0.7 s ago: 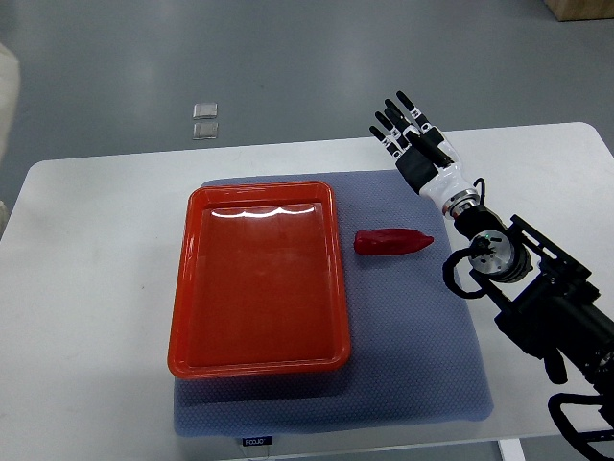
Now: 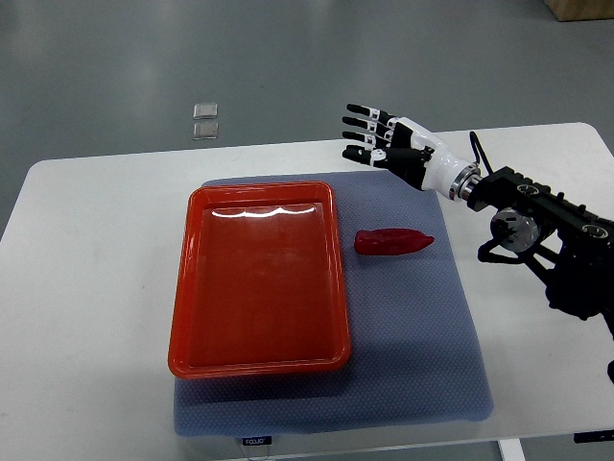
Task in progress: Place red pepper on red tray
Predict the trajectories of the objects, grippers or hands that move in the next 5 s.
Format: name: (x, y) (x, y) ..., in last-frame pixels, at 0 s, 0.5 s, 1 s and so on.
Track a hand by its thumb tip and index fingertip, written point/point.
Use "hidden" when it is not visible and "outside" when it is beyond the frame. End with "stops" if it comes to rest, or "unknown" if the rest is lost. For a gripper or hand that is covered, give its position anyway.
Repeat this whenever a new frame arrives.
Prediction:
red pepper: (392, 242) (392, 242) (392, 242) (392, 242) (392, 242) (393, 243) (395, 235) (387, 194) (337, 218) (287, 242) (285, 252)
black and white robot hand: (344, 155)/(348, 108) (386, 223)/(356, 179) (401, 254)/(360, 210) (398, 260)/(360, 215) (398, 261)/(365, 229) (401, 262)/(372, 232) (405, 246)/(383, 225) (398, 204)/(376, 183) (348, 228)/(325, 207) (298, 251)/(274, 231) (295, 260)/(269, 239)

